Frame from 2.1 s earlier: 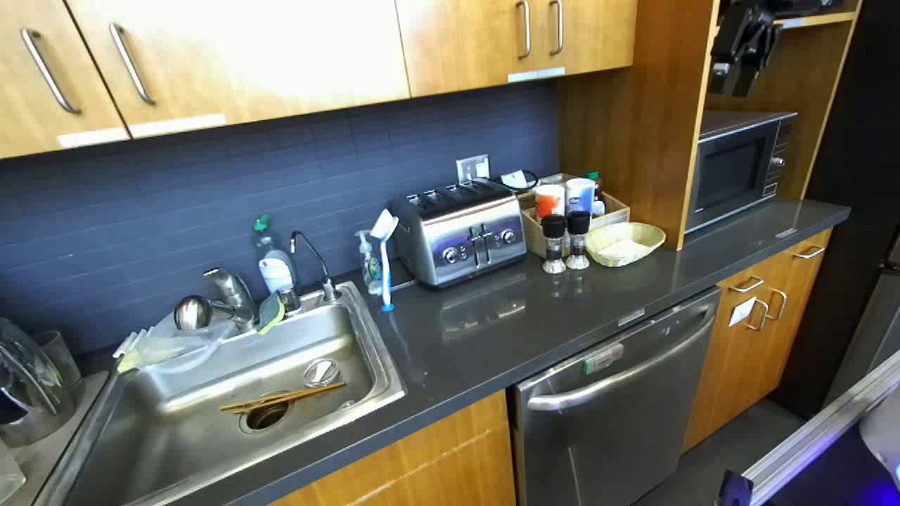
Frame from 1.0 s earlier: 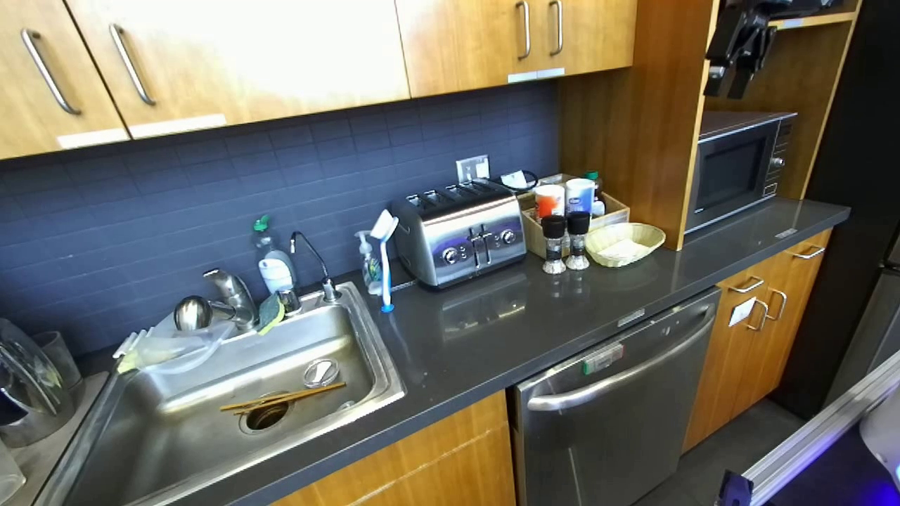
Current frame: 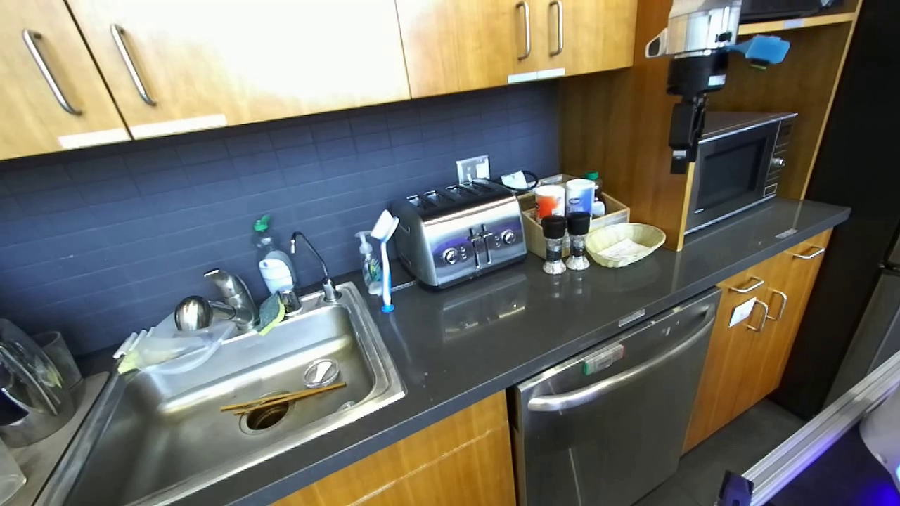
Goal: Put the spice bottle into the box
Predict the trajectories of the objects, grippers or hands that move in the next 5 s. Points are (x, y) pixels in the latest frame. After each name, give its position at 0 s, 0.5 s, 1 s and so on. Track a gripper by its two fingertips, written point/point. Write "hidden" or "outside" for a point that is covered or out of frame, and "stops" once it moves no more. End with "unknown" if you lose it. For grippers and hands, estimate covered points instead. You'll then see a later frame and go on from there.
gripper: (685, 160)/(677, 168) (659, 182)/(658, 196) (629, 195)/(629, 211) (600, 173)/(592, 187) (585, 147)/(572, 158) (595, 160)/(579, 172) (613, 171)/(596, 182) (624, 191)/(610, 205) (625, 202)/(612, 218) (621, 209)/(609, 224) (593, 222)/(586, 235)

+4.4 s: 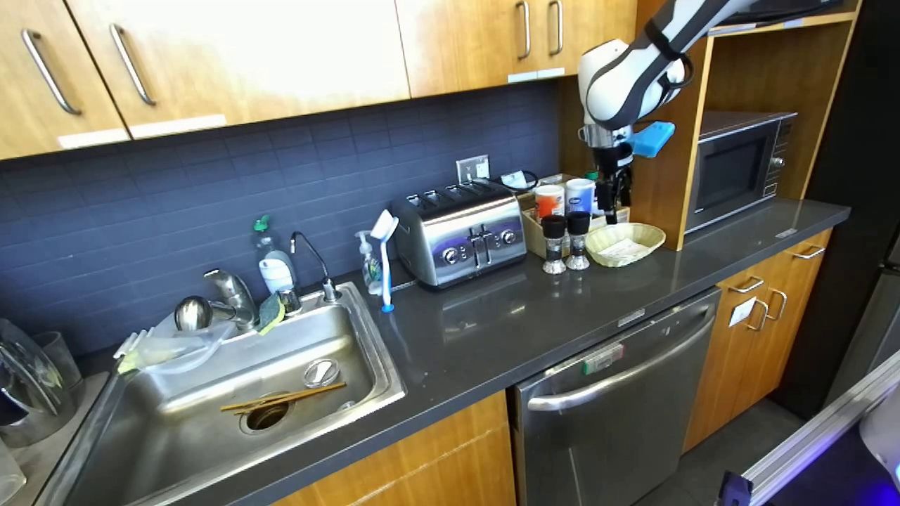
gripper: (624, 205)/(611, 220) (598, 222)/(590, 235) (581, 213)/(576, 226) (579, 203)/(573, 216) (583, 208)/(576, 221) (580, 209)/(573, 222) (581, 209)/(574, 222) (581, 211)/(575, 224) stops

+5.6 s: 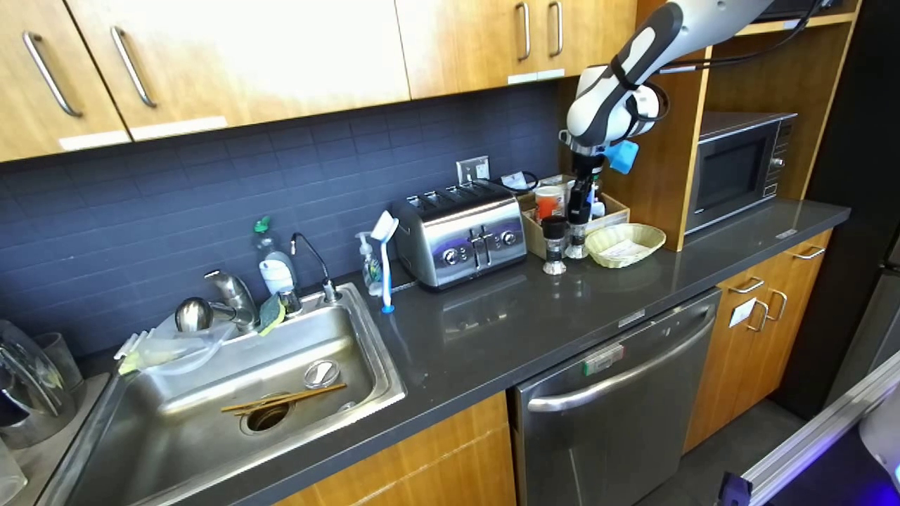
spice bottle with black cap: (578, 229) (581, 224) (583, 214) (584, 207) (588, 200) (593, 194) (595, 192) (602, 190) (605, 188) stops
gripper: (580, 208)/(575, 217) (583, 204)/(577, 212) (586, 193)/(578, 202) (588, 186)/(579, 194) (595, 181)/(584, 188) (601, 172)/(589, 179) (604, 171)/(590, 177) (612, 169)/(596, 175) (616, 167)/(599, 174) stops

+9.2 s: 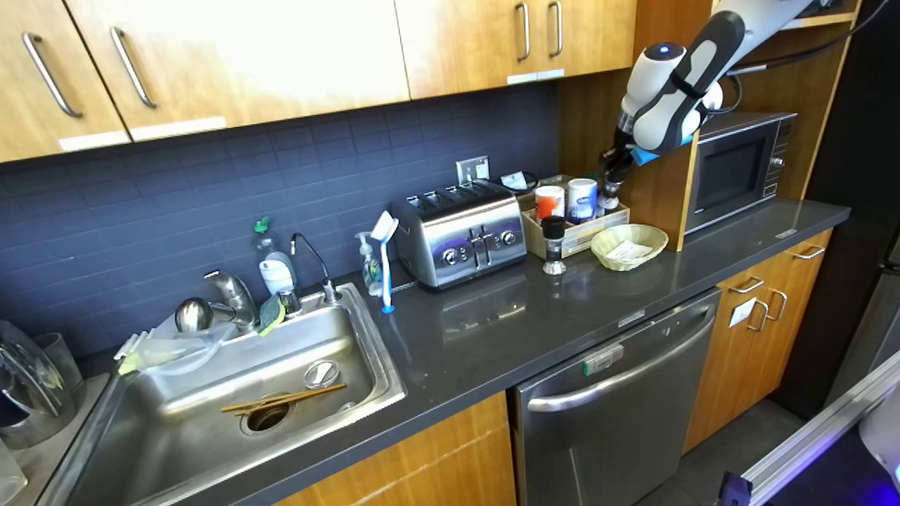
gripper: (624, 168)/(606, 176) (623, 161)/(606, 171) (622, 170)/(606, 179) (615, 172)/(599, 181) (614, 173)/(598, 182) (617, 177)/(601, 186) (620, 182)/(604, 192) (617, 174)/(601, 185) (617, 177)/(601, 187) (617, 186)/(602, 196) (616, 186)/(601, 196)

